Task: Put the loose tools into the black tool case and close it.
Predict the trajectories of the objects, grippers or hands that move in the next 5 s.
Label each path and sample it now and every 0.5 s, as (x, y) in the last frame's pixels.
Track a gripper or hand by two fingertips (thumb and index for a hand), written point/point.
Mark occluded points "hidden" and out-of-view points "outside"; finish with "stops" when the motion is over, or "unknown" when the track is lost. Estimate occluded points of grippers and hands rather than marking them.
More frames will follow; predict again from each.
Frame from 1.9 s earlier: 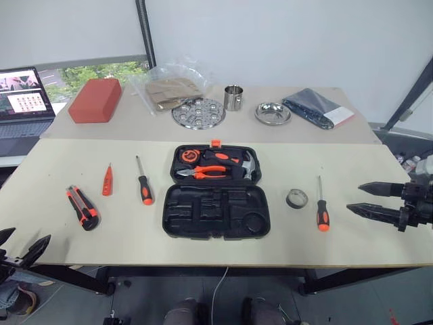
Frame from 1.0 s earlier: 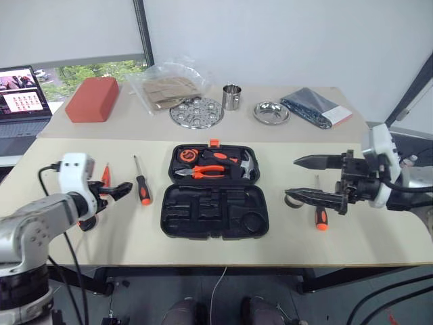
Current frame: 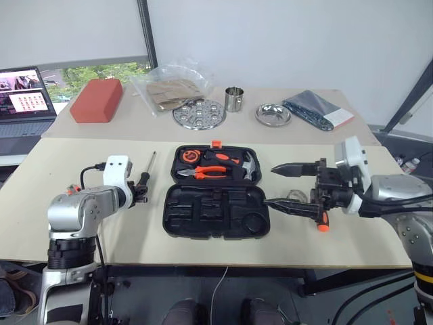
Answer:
black and orange Phillips screwdriver: (144, 179) (138, 145) (186, 168) (202, 188) (202, 188) (202, 189) (204, 190) (207, 192) (209, 194) (206, 194) (203, 195)
black and orange flathead screwdriver: (322, 209) (324, 210) (322, 209) (324, 209) (325, 209) (325, 209) (326, 210) (328, 212) (330, 213) (326, 212) (322, 211)
orange and black utility knife: (83, 207) (85, 205) (82, 206) (82, 205) (84, 204) (84, 204) (87, 204) (91, 204) (94, 206) (90, 207) (86, 208)
left gripper: (139, 186)/(147, 188) (134, 147)/(142, 154) (174, 165)/(173, 176) (188, 183)/(186, 195) (191, 182)/(189, 194) (201, 179)/(197, 183) (206, 181)/(204, 185) (211, 186)/(209, 190) (215, 191)/(214, 195) (212, 185)/(212, 200) (210, 179)/(209, 205)
right gripper: (271, 170)/(263, 201) (268, 178)/(261, 209) (272, 183)/(263, 213) (275, 182)/(263, 212) (275, 181)/(262, 210) (272, 179)/(260, 207) (271, 179)/(258, 205) (267, 179)/(255, 206) (267, 181)/(254, 207) (302, 194)/(283, 213) (337, 208)/(311, 219)

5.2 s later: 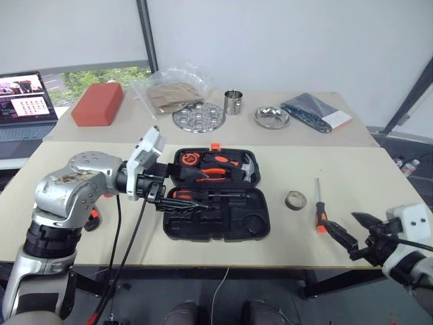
black and orange flathead screwdriver: (321, 211) (320, 209) (320, 188) (248, 186) (228, 202) (225, 203) (224, 204) (226, 203) (228, 202) stops
orange voltage tester pen: (109, 183) (108, 183) (101, 186) (105, 181) (103, 182) (101, 184) (99, 185) (101, 183) (105, 180) (107, 178) (119, 171)
orange and black utility knife: (85, 209) (83, 209) (76, 214) (77, 213) (78, 211) (76, 213) (74, 214) (76, 211) (80, 207) (79, 207) (82, 204)
left gripper: (208, 177)/(208, 207) (211, 181)/(210, 211) (200, 181)/(200, 211) (185, 191)/(186, 222) (181, 188)/(184, 220) (182, 187)/(185, 217) (155, 191)/(166, 214) (96, 194)/(122, 202) (83, 185)/(110, 185) (105, 171)/(123, 173) (121, 163)/(129, 165)
right gripper: (351, 213)/(322, 221) (325, 212)/(300, 213) (325, 194)/(316, 196) (256, 181)/(250, 192) (233, 195)/(230, 205) (224, 197)/(222, 203) (224, 182)/(221, 193) (233, 164)/(228, 188) (243, 175)/(234, 205) (256, 181)/(243, 211) (270, 185)/(254, 213)

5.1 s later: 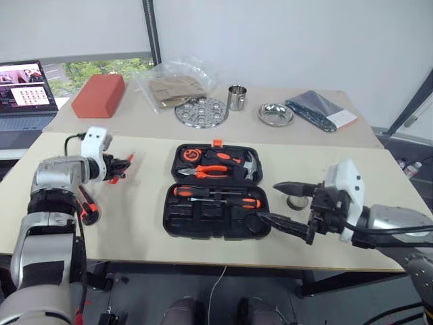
orange voltage tester pen: (122, 170) (167, 185) (193, 205) (196, 206) (195, 207) (194, 207) (194, 208) (193, 208) (191, 208) stops
orange and black utility knife: (83, 203) (83, 203) (83, 203) (84, 203) (83, 204) (83, 205) (82, 206) (83, 205) (79, 203) (126, 199) (202, 203)
left gripper: (124, 162)/(131, 164) (173, 180)/(174, 185) (200, 199)/(196, 208) (203, 197)/(201, 206) (201, 196)/(201, 203) (199, 203)/(199, 207) (147, 210)/(160, 213) (72, 219)/(102, 217) (71, 209)/(94, 205) (114, 204)/(123, 210) (181, 199)/(180, 218)
right gripper: (273, 186)/(256, 214) (275, 200)/(260, 228) (277, 200)/(260, 227) (277, 199)/(259, 225) (274, 201)/(257, 226) (273, 201)/(257, 226) (253, 193)/(241, 220) (226, 187)/(222, 216) (224, 191)/(219, 220) (236, 195)/(229, 224) (251, 199)/(240, 227)

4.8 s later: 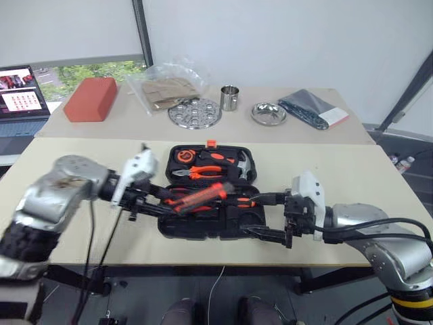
orange and black utility knife: (202, 198) (202, 212) (203, 225) (204, 225) stops
roll of black tape: (292, 198) (293, 198) (294, 198) (294, 199) (295, 199) (298, 200) (293, 198) (295, 198) (294, 195) (259, 213) (252, 223)
left gripper: (178, 197)/(177, 214) (186, 201)/(183, 224) (195, 204)/(189, 234) (192, 207)/(188, 225) (189, 213)/(189, 224) (204, 194)/(202, 202) (213, 185)/(210, 215) (211, 191)/(208, 222) (206, 196)/(203, 228) (202, 196)/(198, 229) (204, 196)/(202, 227)
right gripper: (250, 199)/(239, 227) (254, 199)/(242, 227) (258, 200)/(244, 226) (263, 199)/(248, 224) (269, 199)/(253, 223) (306, 202)/(288, 223) (315, 203)/(298, 219) (289, 195)/(279, 205) (290, 195)/(283, 200) (256, 214)/(248, 222) (249, 220)/(248, 232)

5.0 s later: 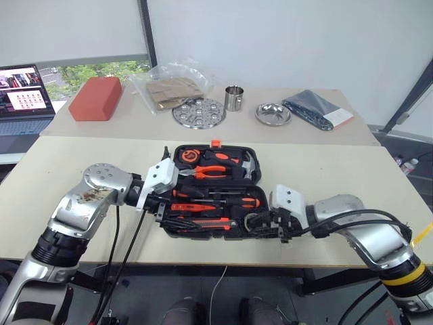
black tool case: (217, 192) (214, 192) (215, 197) (215, 208) (214, 210) (214, 211) (218, 200) (225, 179) (227, 176) (229, 194) (239, 197)
black and orange Phillips screwdriver: (202, 192) (200, 192) (200, 197) (197, 208) (197, 208) (196, 211) (200, 202) (207, 187) (209, 179) hidden hidden
black and orange flathead screwdriver: (231, 202) (229, 201) (230, 206) (231, 218) (230, 219) (230, 221) (233, 212) (239, 196) (240, 188) hidden hidden
orange voltage tester pen: (194, 207) (191, 207) (192, 212) (189, 224) (189, 225) (188, 227) (193, 218) (201, 202) (204, 192) hidden hidden
orange and black utility knife: (206, 224) (204, 224) (204, 230) (202, 243) (202, 244) (201, 248) (206, 237) (214, 218) (216, 207) hidden hidden
roll of black tape: (252, 223) (252, 222) (255, 229) (256, 242) (255, 244) (255, 247) (258, 236) (263, 216) (262, 207) hidden hidden
left gripper: (204, 196)/(202, 227) (185, 188)/(185, 217) (155, 204)/(156, 208) (160, 219)/(160, 224) (153, 186)/(164, 195) (177, 178)/(185, 183) (177, 167)/(181, 171) (179, 152)/(181, 156) (167, 153)/(172, 160) (150, 165)/(162, 176) (181, 165)/(184, 171)
right gripper: (249, 220)/(248, 232) (262, 195)/(257, 213) (275, 203)/(274, 207) (270, 220)/(269, 225) (278, 192)/(269, 202) (258, 179)/(253, 184) (258, 168)/(257, 172) (269, 152)/(268, 157) (286, 158)/(281, 166) (289, 206)/(280, 218) (268, 232)/(267, 236)
human hand: outside (20, 137)/(33, 139) (28, 131)/(39, 132) outside outside outside outside outside outside outside outside

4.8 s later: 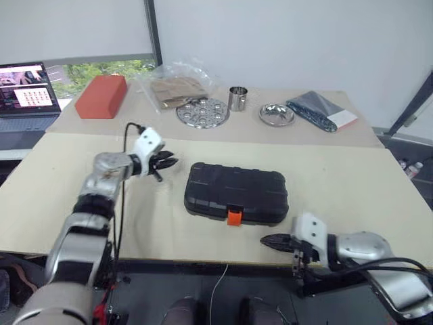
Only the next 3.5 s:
black tool case: (236, 194) (244, 201) (248, 204) (249, 205) (248, 205) (245, 204) (240, 199) (236, 196)
left gripper: (174, 154)/(179, 160) (191, 182)/(191, 188) (217, 197)/(215, 202) (232, 198)/(231, 202) (237, 197)/(235, 201) (241, 198)/(239, 202) (240, 195)/(238, 199) (238, 193)/(236, 197)
right gripper: (261, 238)/(260, 242) (278, 223)/(277, 226) (276, 215)/(275, 219) (275, 224)/(274, 227) (272, 230)/(271, 233) (265, 227)/(264, 231) (265, 218)/(264, 222) (262, 210)/(261, 213)

